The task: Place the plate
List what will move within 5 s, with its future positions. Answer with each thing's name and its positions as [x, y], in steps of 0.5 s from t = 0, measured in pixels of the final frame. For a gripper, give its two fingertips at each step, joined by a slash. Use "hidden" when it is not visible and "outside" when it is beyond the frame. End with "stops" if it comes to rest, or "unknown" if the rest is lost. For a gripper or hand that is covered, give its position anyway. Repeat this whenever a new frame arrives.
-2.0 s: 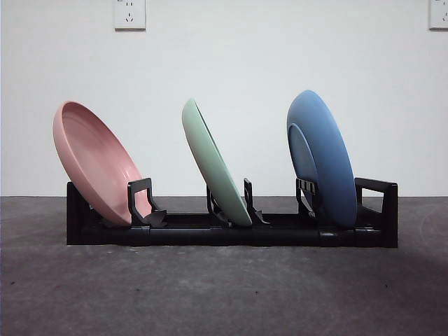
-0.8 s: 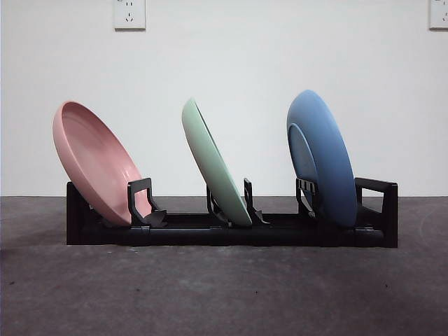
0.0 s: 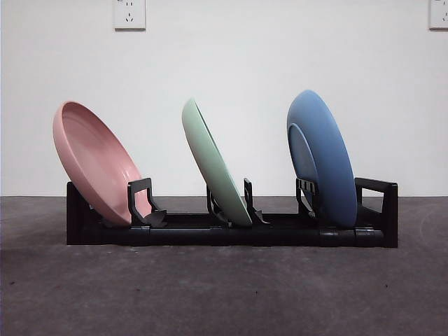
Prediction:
blue plate: [322, 158] [322, 158] [322, 158] [322, 158] [318, 153] [336, 54] [364, 41] [343, 117] [245, 245] [218, 267] [218, 278]
right gripper: outside outside [386, 16]/[425, 46] [294, 73]/[323, 93] [294, 102]/[302, 103] [292, 17]/[300, 18] outside [367, 71]/[375, 67] [209, 255]/[216, 245] [181, 281]/[191, 272] outside

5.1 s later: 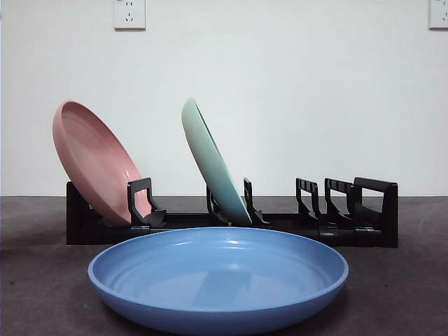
pink plate: [102, 164] [102, 164] [101, 164] [96, 159] [73, 111] [50, 82] [56, 96] [105, 179] [181, 246] [214, 261] [216, 266]
left gripper: outside [39, 80]/[94, 79] [53, 108]/[87, 112] [59, 103]/[68, 105] [34, 57]/[43, 58] [17, 27]/[25, 28] outside [18, 129]/[30, 124] [85, 204]/[99, 200] [105, 181]/[139, 166] [100, 151]/[152, 126]

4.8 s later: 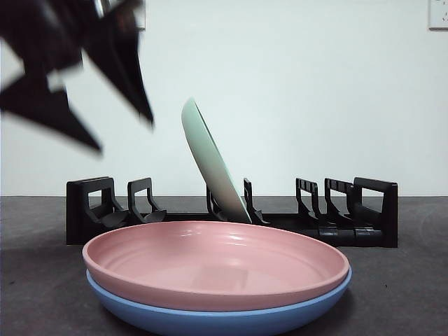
green plate: [215, 163] [215, 163] [215, 163] [214, 161] [227, 62] [269, 43] [225, 152] [215, 238] [216, 253] stops
right gripper: outside [263, 2]/[294, 8] [171, 78]/[203, 98] [179, 108]/[188, 110] outside outside [160, 167]/[171, 158] [164, 261]/[173, 250] [100, 155]/[175, 149] [294, 67]/[338, 68] [347, 46]/[358, 50]

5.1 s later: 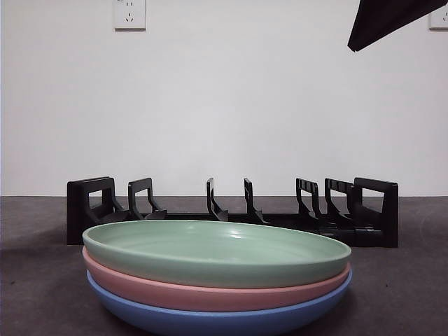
right gripper: [349, 46]/[354, 50] [345, 39]/[350, 44] [345, 39]/[350, 44] [345, 39]/[350, 44] [355, 35]/[360, 40] [378, 27]/[383, 31] outside outside outside outside outside

